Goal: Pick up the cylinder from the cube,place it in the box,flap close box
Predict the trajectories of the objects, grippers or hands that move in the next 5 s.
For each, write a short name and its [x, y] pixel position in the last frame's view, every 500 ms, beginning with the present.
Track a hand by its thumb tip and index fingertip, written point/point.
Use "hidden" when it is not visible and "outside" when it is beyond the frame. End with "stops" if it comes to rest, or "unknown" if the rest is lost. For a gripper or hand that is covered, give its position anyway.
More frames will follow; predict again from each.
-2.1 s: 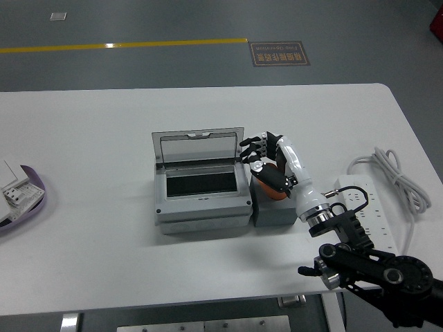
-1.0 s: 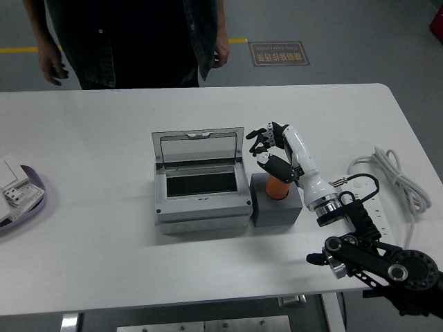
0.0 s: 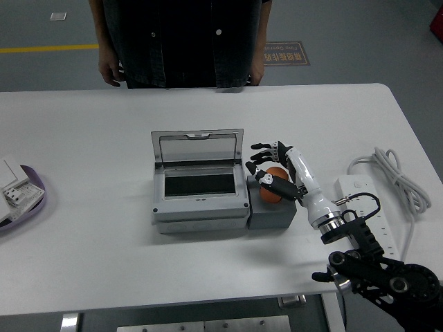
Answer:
orange cylinder: [273, 185] [273, 185] [273, 185] [273, 185] [273, 186] [275, 185] [267, 173] [231, 155] [206, 147] [208, 162] [201, 171]
white and black robot hand: [247, 163]/[251, 147] [249, 165]/[253, 148] [251, 168]/[256, 153] [250, 174]/[255, 158] [248, 181]/[251, 163] [255, 174]/[255, 160] [250, 160]/[246, 155] [211, 146]/[205, 141] [183, 145]/[178, 140] [189, 168]/[183, 157] [179, 172]/[174, 164]
human hand on the left: [122, 78]/[118, 86] [134, 81]/[131, 87] [144, 89]/[139, 93] [159, 106]/[148, 120] [174, 131]/[153, 166] stops
human hand on the right: [250, 80]/[249, 85] [262, 82]/[262, 86] [263, 81]/[263, 89] [245, 95]/[256, 113] [214, 128]/[245, 157] [216, 131]/[245, 158] [218, 129]/[244, 158] [219, 127]/[245, 155] [222, 123]/[247, 150] [218, 128]/[245, 154] [217, 129]/[244, 158]

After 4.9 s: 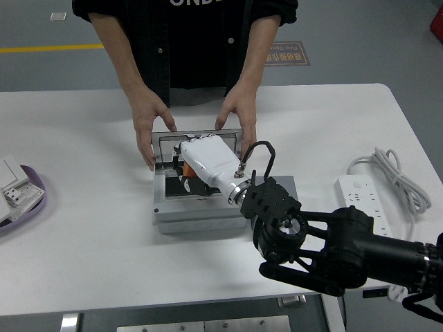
orange cylinder: [201, 170] [201, 174] [198, 178] [199, 180] [192, 185] hidden hidden hidden hidden hidden hidden
transparent hinged box lid: [197, 147] [197, 147] [197, 147] [197, 147] [197, 147] [197, 146] [197, 147] [197, 148] [198, 160] [200, 177] [200, 180]
white and black robot hand: [179, 171]/[174, 163] [179, 174]/[174, 167] [177, 184]/[172, 173] [178, 188]/[168, 170] [168, 192]/[165, 168] [156, 176]/[167, 146] [167, 146]/[179, 119] [181, 150]/[193, 127] [175, 173]/[185, 146] [182, 171]/[188, 153] [229, 102]/[230, 90]
human hand on the left: [174, 131]/[154, 165] [174, 131]/[154, 165] [174, 131]/[154, 165] [174, 131]/[154, 165] [174, 131]/[154, 165] [174, 130]/[154, 165] [175, 129]/[153, 165] [175, 129]/[153, 165] [175, 131]/[154, 165] [137, 103]/[117, 130] [136, 63]/[128, 70]
human hand on the right: [217, 129]/[244, 158] [217, 129]/[244, 158] [218, 129]/[244, 158] [218, 129]/[244, 159] [218, 129]/[244, 159] [219, 128]/[245, 157] [219, 128]/[244, 159] [222, 126]/[245, 160] [222, 129]/[250, 157] [230, 115]/[244, 131] outside

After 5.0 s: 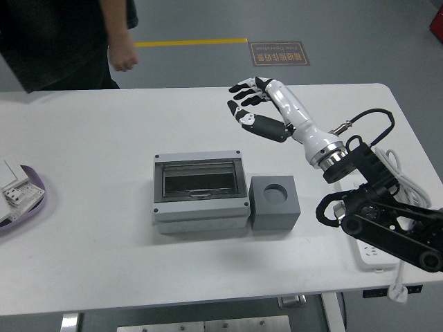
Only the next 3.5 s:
white and black robot hand: [229, 102]/[230, 90] [331, 68]/[330, 59] [377, 77]/[377, 71] [403, 86]/[401, 81] [398, 93]/[398, 88] [395, 95]/[394, 90] [384, 107]/[382, 103] [376, 113]/[374, 109]

